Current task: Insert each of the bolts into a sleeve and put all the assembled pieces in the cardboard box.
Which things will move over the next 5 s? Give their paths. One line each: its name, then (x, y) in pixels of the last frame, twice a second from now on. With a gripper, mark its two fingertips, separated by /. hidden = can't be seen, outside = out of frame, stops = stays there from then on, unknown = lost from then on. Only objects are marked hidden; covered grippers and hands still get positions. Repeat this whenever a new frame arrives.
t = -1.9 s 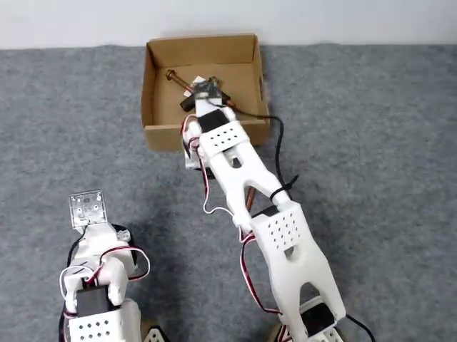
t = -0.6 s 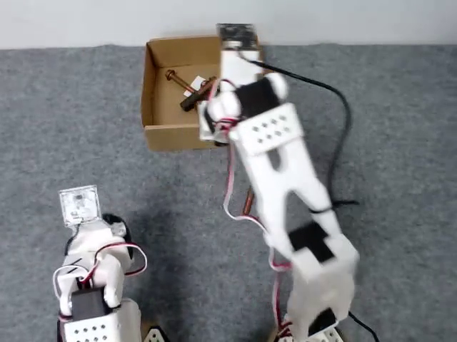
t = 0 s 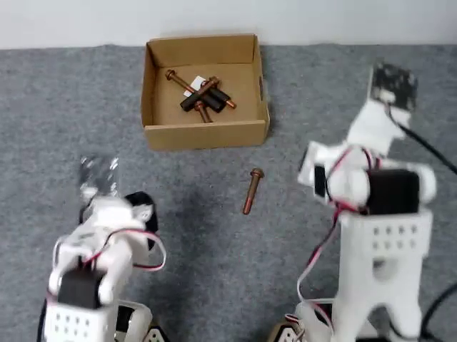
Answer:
copper bolt: (252, 191) (252, 191) (252, 191) (252, 191) (255, 183) (264, 164) (272, 144) (229, 149) (174, 160) (156, 199) (156, 201)
black sleeve: hidden (341, 219) (344, 223) (347, 228) (348, 231) (346, 230) (344, 230) (316, 222) (281, 212) (221, 226) (202, 224)
left gripper: (133, 195)/(144, 194) (191, 175)/(210, 176) (213, 177)/(231, 179) (234, 178)/(253, 181) (251, 171)/(268, 175) (260, 152)/(274, 155) (269, 133)/(281, 136) (226, 137)/(238, 139) (170, 147)/(184, 148) (146, 187)/(162, 189) (145, 187)/(161, 190)
right gripper: (313, 155)/(326, 157) (330, 215)/(346, 222) (333, 220)/(350, 227) (336, 225)/(353, 232) (338, 228)/(355, 235) (335, 228)/(353, 235) (333, 228)/(351, 234) (305, 221)/(323, 225) (271, 212)/(288, 212) (212, 229)/(227, 222) (193, 231)/(208, 217)

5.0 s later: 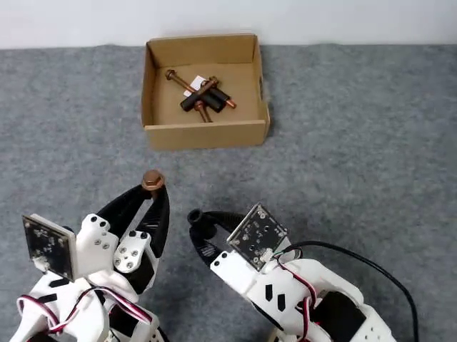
copper bolt: (156, 201) (161, 202) (166, 202) (172, 199) (180, 210) (188, 227) (202, 228) (224, 207) (219, 165) (215, 134) (211, 102)
black sleeve: (202, 224) (197, 228) (192, 231) (193, 231) (192, 231) (193, 231) (203, 229) (224, 209) (219, 167) (215, 135) (211, 104)
left gripper: (145, 187)/(161, 190) (146, 189)/(163, 189) (149, 189)/(166, 188) (157, 185)/(173, 185) (163, 200)/(185, 203) (167, 221)/(198, 229) (152, 216)/(188, 226) (111, 207)/(119, 209) (107, 226)/(117, 228) (106, 231)/(116, 232) (106, 237)/(116, 237)
right gripper: (193, 231)/(208, 217) (188, 235)/(202, 220) (184, 239)/(197, 222) (184, 239)/(197, 222) (184, 239)/(197, 222) (185, 238)/(198, 221) (193, 233)/(206, 218) (214, 209)/(231, 199) (205, 166)/(224, 159) (203, 135)/(220, 128) (201, 104)/(216, 98)

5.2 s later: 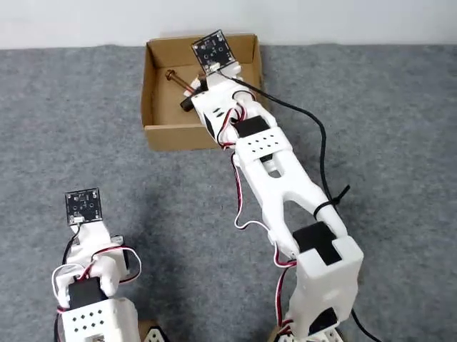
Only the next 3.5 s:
copper bolt: (210, 90) (219, 104) (227, 116) stops
black sleeve: (210, 91) (220, 105) (228, 116) stops
right gripper: (201, 92)/(214, 85) (209, 103)/(224, 96) (221, 115)/(237, 107) (250, 133)/(266, 126) (278, 194)/(292, 191) (287, 223)/(299, 222) (294, 235)/(305, 234) (300, 243)/(310, 242)

